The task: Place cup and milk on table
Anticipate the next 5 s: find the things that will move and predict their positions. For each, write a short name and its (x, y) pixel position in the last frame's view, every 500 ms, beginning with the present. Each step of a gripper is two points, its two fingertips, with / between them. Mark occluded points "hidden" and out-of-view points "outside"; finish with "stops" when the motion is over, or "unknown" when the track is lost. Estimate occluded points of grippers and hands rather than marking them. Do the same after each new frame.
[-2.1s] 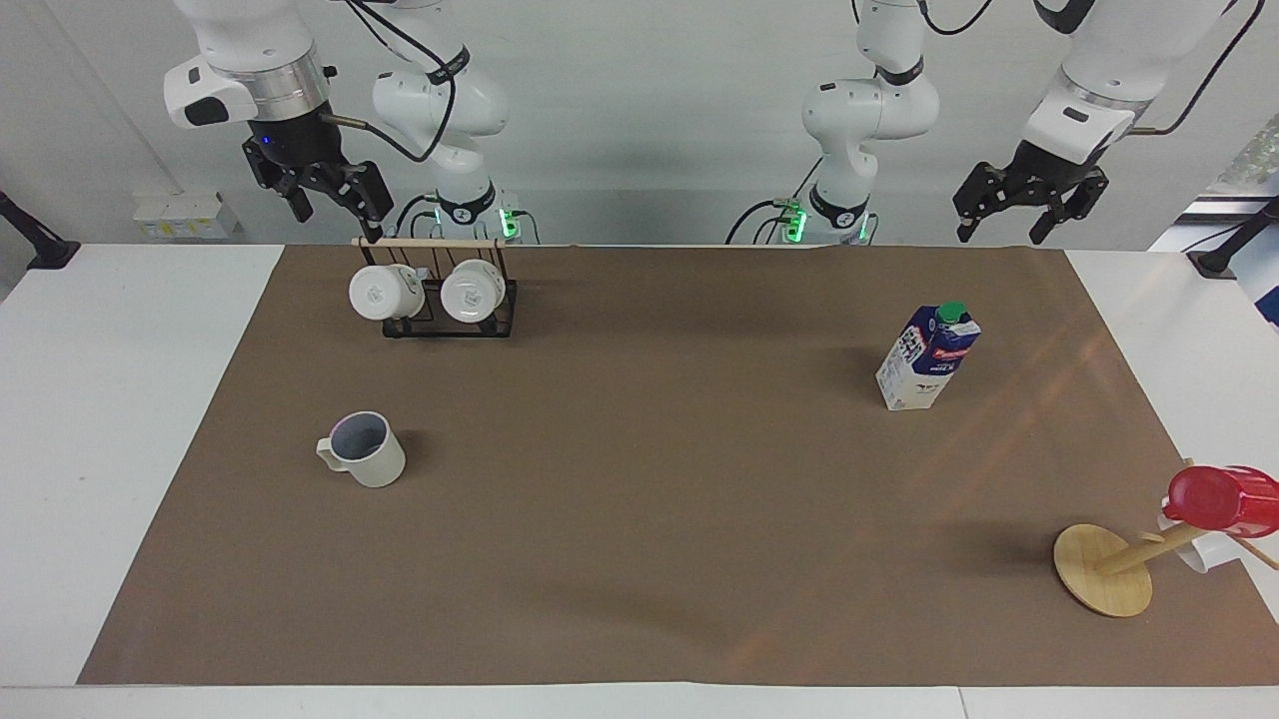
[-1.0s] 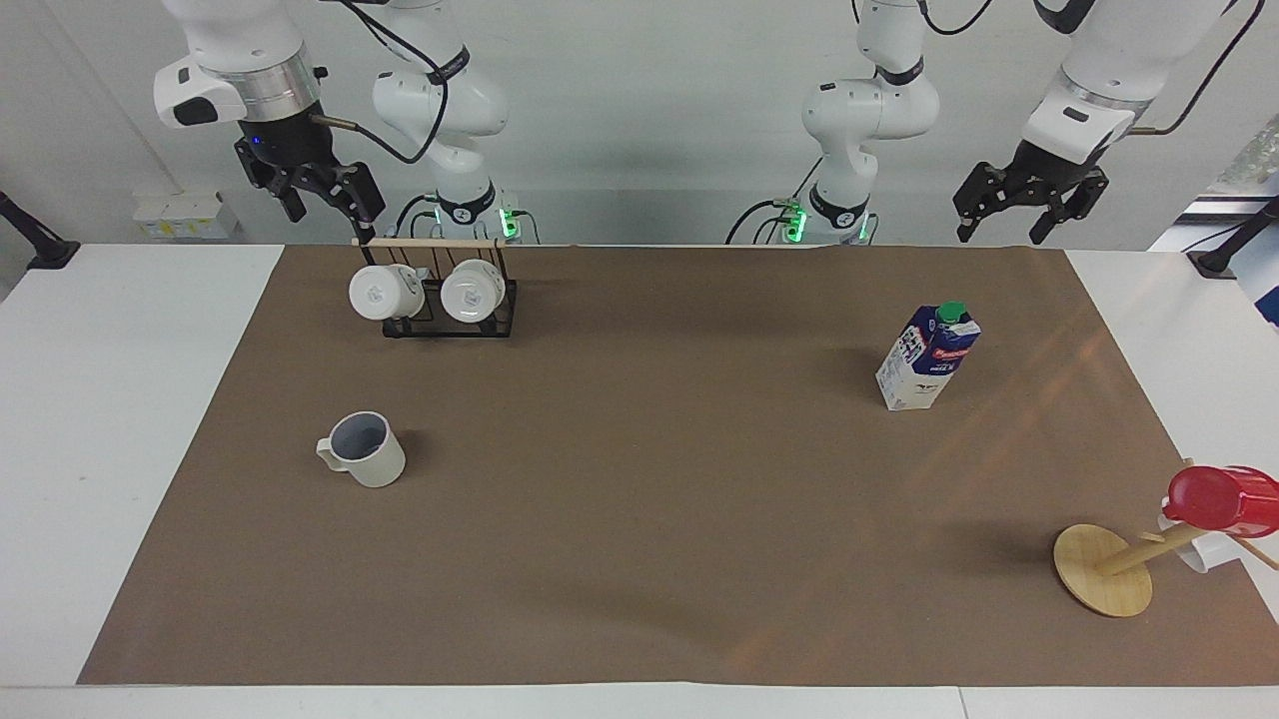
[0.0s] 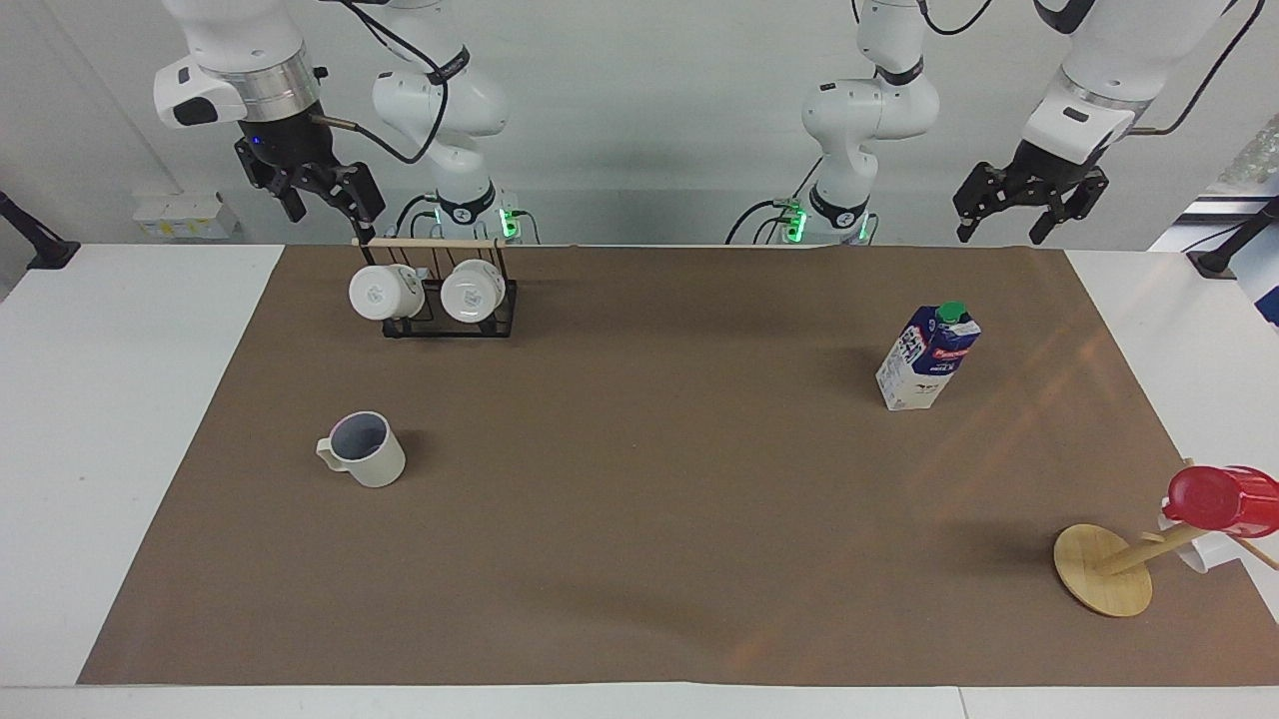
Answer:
white mug with dark interior: (364, 449) (364, 449) (364, 449) (364, 449) (364, 449) (364, 449) (364, 449) (364, 449) (364, 449) (364, 449) (390, 441)
robot's right gripper: (301, 217)/(365, 239) (301, 217)/(365, 239) (301, 217)/(365, 239) (298, 220)/(365, 239) (297, 224)/(365, 242) (291, 260)/(360, 273) (311, 363)/(375, 372) (341, 431)/(400, 437) (361, 445)/(415, 450) (387, 452)/(405, 454) (406, 442)/(409, 443)

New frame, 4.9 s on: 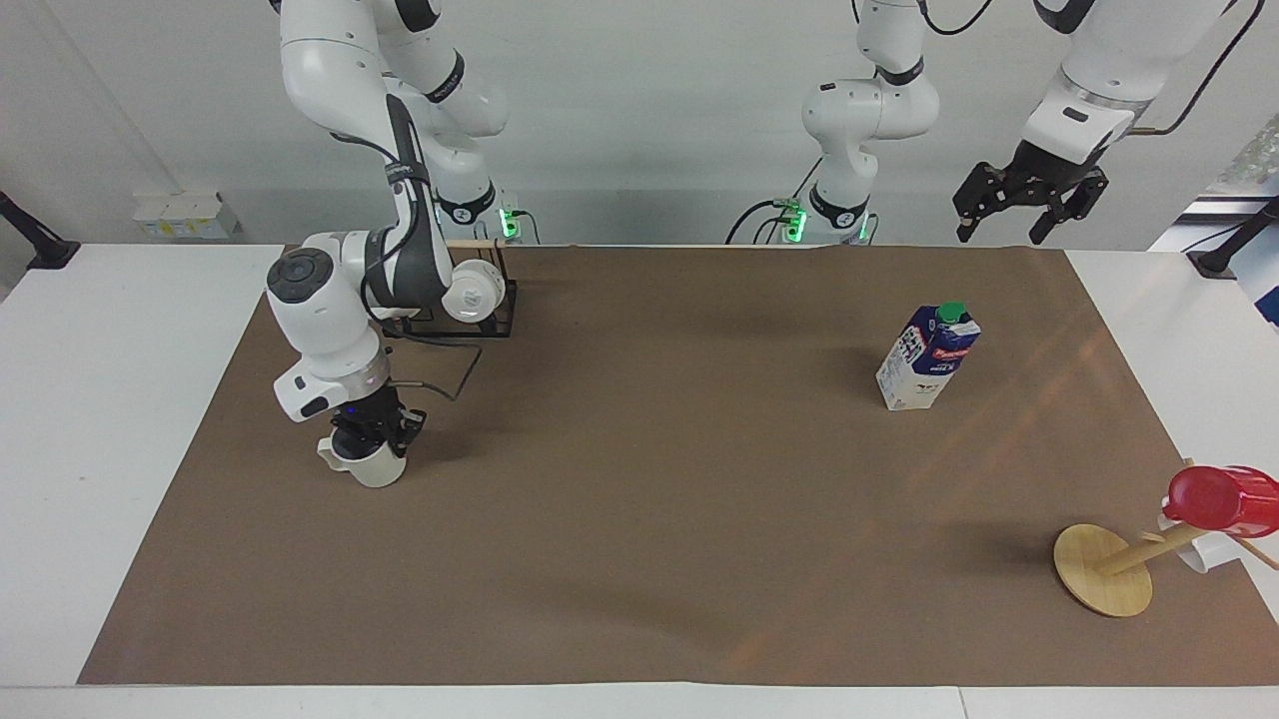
white mug with dark interior: (364, 449) (457, 419) (550, 380) (591, 367) (638, 373) (682, 379) stops
blue and white milk carton: (927, 357) (927, 357) (927, 357) (927, 357) (927, 357) (927, 357) (927, 357) (927, 357) (929, 357) (934, 357) (898, 361)
robot's left gripper: (967, 237)/(1034, 238) (967, 237)/(1034, 238) (967, 237)/(1034, 238) (967, 237)/(1034, 238) (965, 235)/(1032, 236) (966, 235)/(1033, 236) (946, 267)/(1009, 268) (931, 308)/(991, 312) (923, 339)/(979, 343) (936, 343)/(964, 345) (919, 338)/(943, 338)
robot's right gripper: (394, 449)/(397, 449) (471, 418)/(474, 419) (587, 375)/(590, 376) (635, 365)/(638, 365) (700, 383)/(702, 384) (716, 380)/(718, 381) (712, 384)/(717, 384) (693, 377)/(740, 382) (639, 356)/(702, 367) (477, 309)/(543, 327) (320, 270)/(385, 288)

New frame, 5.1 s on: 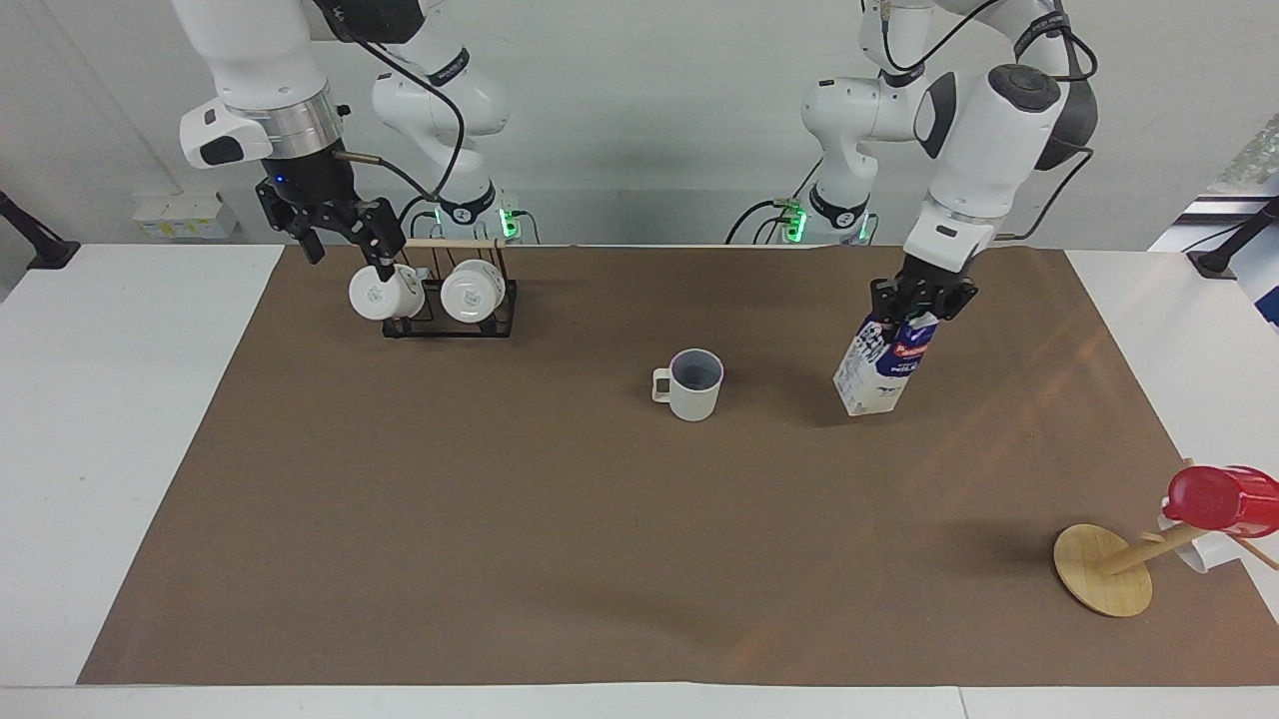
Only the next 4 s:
blue and white milk carton: (885, 362) (813, 362) (787, 372) stops
robot's left gripper: (889, 340)/(912, 338) (813, 343)/(836, 340) (786, 359)/(809, 356) (780, 363)/(811, 360) (769, 356)/(823, 350) (823, 307)/(884, 305) (920, 270)/(985, 271) (954, 235)/(1022, 237) (959, 232)/(1027, 234)
robot's right gripper: (320, 259)/(386, 276) (314, 234)/(385, 247) stops

